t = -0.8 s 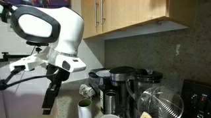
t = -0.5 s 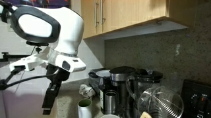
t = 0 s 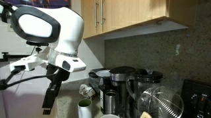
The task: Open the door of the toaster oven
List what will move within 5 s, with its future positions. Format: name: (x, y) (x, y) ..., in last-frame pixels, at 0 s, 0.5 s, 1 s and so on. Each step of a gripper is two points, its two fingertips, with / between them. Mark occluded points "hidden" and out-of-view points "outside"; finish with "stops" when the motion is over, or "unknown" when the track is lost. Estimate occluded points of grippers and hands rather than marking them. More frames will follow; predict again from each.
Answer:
glass toaster oven door: (94, 83) (94, 83) (94, 83) (94, 83) (94, 83) (94, 83) (94, 83) (93, 84) (91, 85) (90, 86) (88, 88)
gripper: (48, 113)/(54, 97) (60, 100)/(61, 90) (70, 91)/(71, 85) (82, 85)/(82, 78) (89, 80)/(90, 74) (92, 79)/(93, 73) (93, 83)/(93, 77) (91, 86)/(92, 80) (85, 88)/(87, 81) (82, 91)/(84, 84) (81, 91)/(82, 84)

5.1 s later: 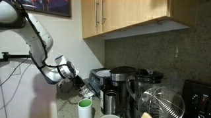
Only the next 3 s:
glass toaster oven door: (87, 88) (86, 91) stops
gripper: (81, 91)/(81, 84) (76, 88)/(75, 82) (71, 94)/(71, 88) (70, 90)/(70, 84) (68, 80)/(69, 74) (70, 71)/(70, 67) (70, 71)/(70, 67)

